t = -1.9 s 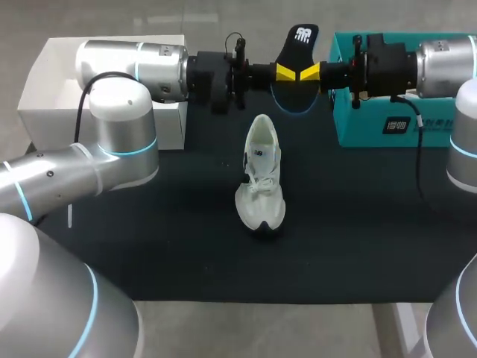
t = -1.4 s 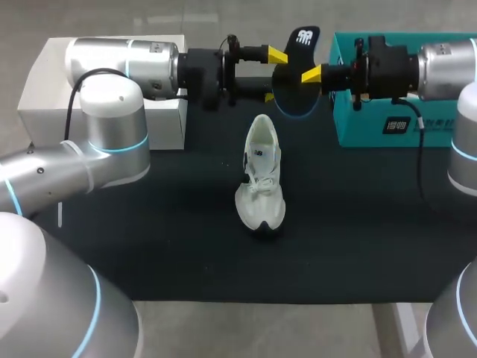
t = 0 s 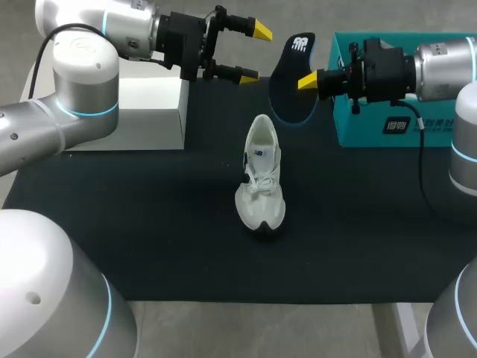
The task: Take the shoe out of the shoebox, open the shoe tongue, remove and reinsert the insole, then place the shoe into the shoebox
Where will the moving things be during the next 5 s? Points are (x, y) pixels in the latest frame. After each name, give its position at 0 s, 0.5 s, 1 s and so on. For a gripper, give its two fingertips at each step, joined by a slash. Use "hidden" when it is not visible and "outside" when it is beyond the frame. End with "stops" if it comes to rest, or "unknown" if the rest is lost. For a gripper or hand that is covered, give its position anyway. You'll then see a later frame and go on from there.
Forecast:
black insole: (293, 81) (297, 74) (293, 65) (288, 56) (284, 49) (280, 48) (281, 47) (282, 47) (285, 55) (287, 61) (288, 66)
robot's left gripper: (271, 39)/(260, 75) (255, 39)/(245, 75) (212, 62)/(198, 93) (204, 65)/(188, 91) (197, 71)/(181, 95) (203, 75)/(186, 98) stops
robot's right gripper: (298, 86)/(298, 88) (302, 80)/(303, 82) (301, 77)/(302, 79) (291, 65)/(292, 66) (288, 61)/(288, 62) (285, 60)/(285, 61) (285, 61)/(285, 63) (286, 63)/(287, 64) (292, 77)/(292, 78) (291, 77)/(291, 77) (295, 87)/(295, 87)

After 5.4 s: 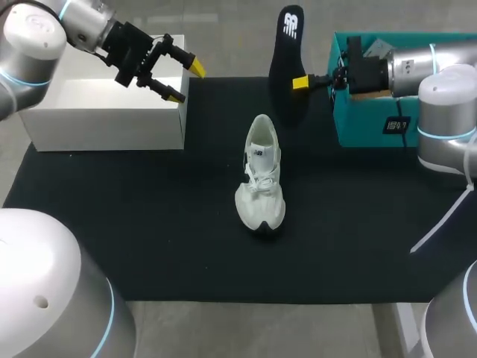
black insole: (288, 69) (283, 75) (278, 82) (270, 89) (272, 78) (271, 80) (271, 78) (268, 72) (253, 77) (249, 84) (248, 81)
robot's right gripper: (293, 85)/(294, 85) (286, 90)/(286, 90) (282, 101)/(283, 101) (276, 111)/(276, 111) (278, 94)/(279, 94) (278, 101)/(279, 101) (278, 111)/(278, 111) (274, 93)/(275, 93) (256, 95)/(257, 95) (254, 106)/(254, 106) (250, 111)/(250, 111)

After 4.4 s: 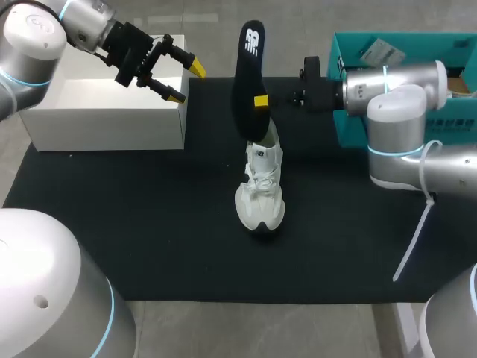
black insole: (250, 84) (249, 81) (248, 78) (241, 85) (240, 104) (238, 108) (239, 108) (245, 97) (252, 85) (253, 84) (250, 91)
robot's right gripper: (254, 102)/(255, 102) (249, 113)/(250, 113) (252, 97)/(252, 97) (244, 103)/(245, 103) (243, 120)/(243, 120) (242, 122)/(242, 122) (242, 123)/(243, 124) (250, 114)/(251, 114) (259, 100)/(260, 100) (258, 100)/(258, 100) (255, 108)/(255, 108)

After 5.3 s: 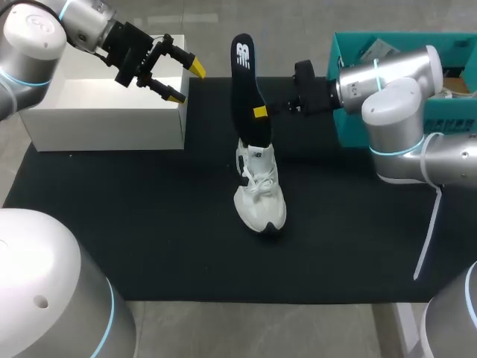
black insole: (249, 95) (251, 103) (253, 111) (254, 116) (253, 116) (253, 120) (253, 128) (253, 133) (253, 134) (253, 134) (254, 139)
robot's right gripper: (255, 114)/(255, 114) (255, 125)/(256, 125) (255, 137)/(256, 137) (254, 132)/(260, 131) (257, 123)/(259, 123) (256, 130)/(256, 130) (257, 139)/(258, 139) (254, 147)/(255, 147) (252, 132)/(256, 131) (253, 132)/(254, 132) (250, 143)/(250, 143)

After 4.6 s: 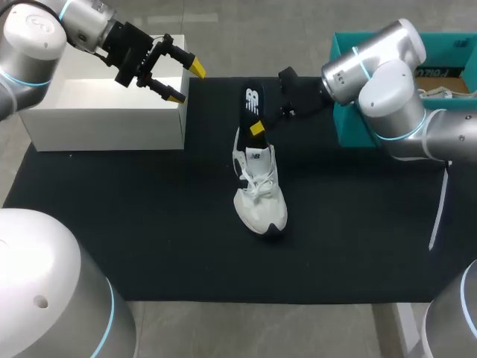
black insole: (253, 134) (254, 140) (255, 146) (254, 149) (255, 156) (255, 160) (255, 166) (256, 169) (256, 168) (256, 171) (256, 177)
robot's right gripper: (252, 133)/(253, 133) (249, 144)/(249, 144) (249, 133)/(253, 133) (252, 136)/(252, 136) (249, 149)/(249, 149) (250, 137)/(251, 137) (250, 143)/(251, 143) (248, 149)/(249, 149) (246, 140)/(250, 141) (247, 139)/(247, 139) (246, 149)/(247, 149)

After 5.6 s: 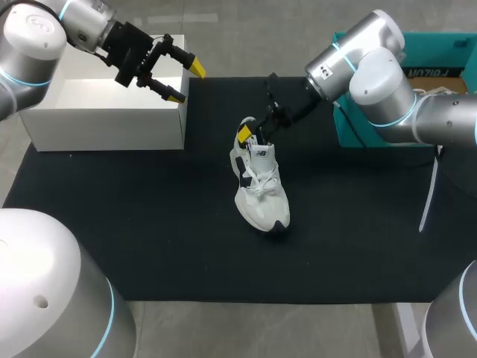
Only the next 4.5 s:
robot's right gripper: (240, 141)/(249, 145) (242, 138)/(253, 141) (249, 138)/(252, 139) (250, 144)/(251, 145) (247, 145)/(249, 146) (236, 138)/(249, 144) (240, 130)/(257, 137) (246, 118)/(262, 125) (254, 123)/(255, 124) (249, 127)/(249, 127)

